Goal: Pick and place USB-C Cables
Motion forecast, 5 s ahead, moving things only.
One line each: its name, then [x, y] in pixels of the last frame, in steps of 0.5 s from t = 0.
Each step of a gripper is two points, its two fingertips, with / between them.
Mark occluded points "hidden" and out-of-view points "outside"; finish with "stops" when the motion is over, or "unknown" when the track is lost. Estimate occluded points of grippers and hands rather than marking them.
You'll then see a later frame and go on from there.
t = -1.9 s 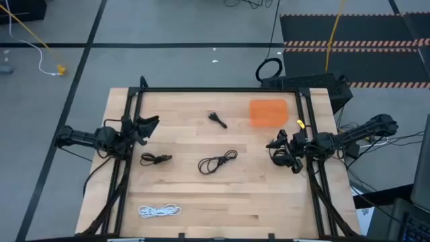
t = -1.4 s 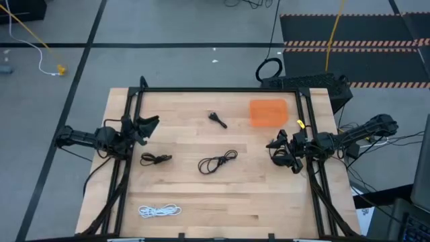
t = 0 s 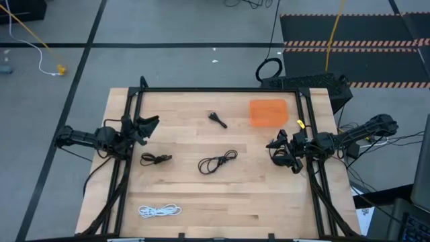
short bundled black cable: [155, 159] [155, 159] [155, 159] [155, 159] [155, 159] [155, 159] hidden hidden hidden [203, 155] [215, 145]
robot's left gripper: [159, 117]/[159, 120] [159, 117]/[159, 121] [160, 121]/[159, 125] [167, 130]/[166, 136] [172, 150]/[173, 156] [163, 155]/[166, 161] [161, 157]/[164, 164] [163, 158]/[163, 158] [185, 157]/[185, 157] [206, 157]/[206, 157] [220, 147]/[220, 147]

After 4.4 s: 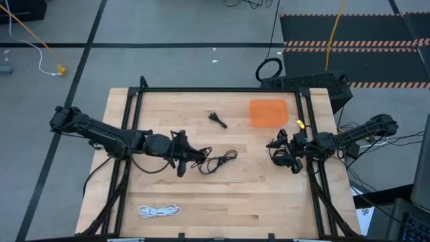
short bundled black cable: [202, 157] [213, 147] [225, 136] [237, 125] [249, 113] [254, 107] [255, 102] [256, 102] [261, 105] stops
robot's left gripper: [204, 156]/[204, 156] [219, 150]/[219, 150] [224, 131]/[224, 131] [241, 120]/[241, 121] [251, 111]/[251, 111] [255, 105]/[255, 105] [256, 99]/[256, 100] [257, 98]/[257, 99] [263, 103]/[263, 104] stops
robot's right gripper: [270, 158]/[266, 147] [274, 153]/[270, 143] [270, 148]/[268, 138] stops

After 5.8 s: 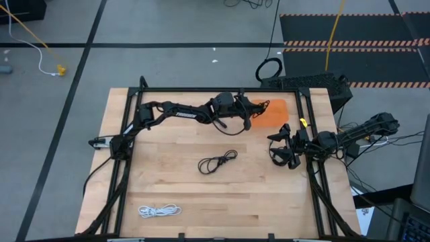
short bundled black cable: [261, 109] [262, 111] [268, 114] [272, 112] stops
bundled white cable: [160, 211] [160, 211] [160, 211] [160, 211] [160, 211] [160, 211] [160, 211] [160, 211] [160, 211] [160, 210] [175, 191]
robot's left gripper: [262, 108]/[263, 108] [262, 106]/[263, 108] [259, 102]/[260, 105] [262, 111]/[263, 114] [237, 112]/[238, 114] [201, 145]/[202, 148] [178, 183]/[178, 186] [163, 200]/[165, 205] [155, 207]/[156, 216] [154, 208]/[155, 217] [167, 202]/[168, 204]

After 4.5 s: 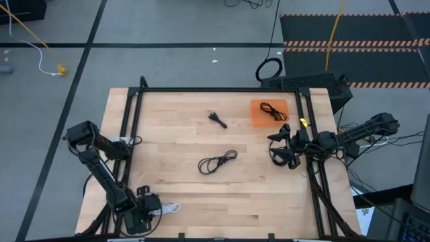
bundled white cable: [160, 210] [175, 191] [201, 177] [218, 160] [232, 145] [251, 134] [263, 135] [264, 138] [265, 140] stops
robot's left gripper: [154, 208]/[155, 217] [167, 202]/[168, 204] [203, 185]/[204, 187] [218, 164]/[218, 167] [232, 150]/[233, 153] [251, 142]/[252, 145] [262, 142]/[263, 145] [265, 147]/[265, 149] [265, 151]/[265, 154] [264, 148]/[264, 151] [264, 145]/[264, 147]
robot's right gripper: [270, 149]/[268, 138] [270, 149]/[268, 139] [270, 149]/[268, 138] [277, 141]/[274, 131] [286, 134]/[280, 126] [277, 135]/[273, 128] [270, 140]/[267, 132] [272, 148]/[267, 140] [272, 145]/[267, 138] [271, 138]/[267, 135] [266, 140]/[264, 136]

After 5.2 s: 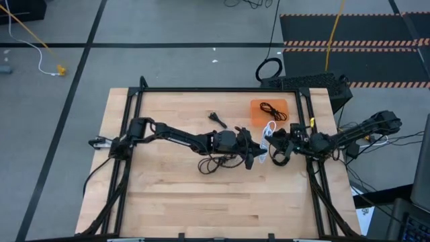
bundled white cable: [267, 141] [268, 139] [268, 137] [269, 125] [273, 112] [276, 108] [273, 108] [267, 113] stops
robot's left gripper: [266, 148]/[267, 150] [267, 147]/[268, 151] [266, 142]/[267, 148] [251, 128]/[254, 134] [253, 141]/[253, 148] [252, 146]/[253, 153] [249, 148]/[250, 155] [224, 148]/[227, 155] [218, 156]/[222, 163] [216, 160]/[221, 167] [213, 159]/[218, 164]
robot's right gripper: [265, 138]/[264, 134] [264, 136]/[264, 136] [264, 134]/[264, 134] [265, 121]/[266, 121] [273, 104]/[274, 104] [273, 101]/[275, 101] [269, 102]/[274, 98] [261, 107]/[268, 101] [262, 143]/[258, 138] [263, 154]/[259, 150] [261, 158]/[258, 152]

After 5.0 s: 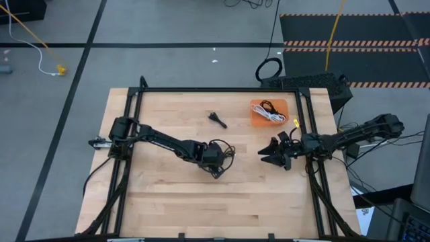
loosely looped black cable: [218, 159] [224, 158] [237, 147] [247, 140] [250, 137] [253, 136] [253, 140] [252, 141] [255, 136] [271, 115] [277, 112]
robot's left gripper: [213, 159]/[218, 164] [223, 164]/[223, 164] [242, 156]/[242, 156] [247, 146]/[247, 146] [253, 142]/[253, 142] [258, 146]/[258, 146] [259, 148]/[259, 148] [258, 148]/[259, 148] [257, 142]/[259, 149] [248, 126]/[251, 134] [245, 124]/[248, 132]
robot's right gripper: [261, 158]/[258, 152] [261, 157]/[258, 153] [260, 151]/[258, 147] [260, 146]/[259, 139] [262, 135]/[261, 129] [264, 139]/[262, 130] [260, 141]/[258, 130] [254, 137]/[254, 135] [255, 128]/[256, 127] [267, 107]/[268, 106] [274, 100]/[276, 99]

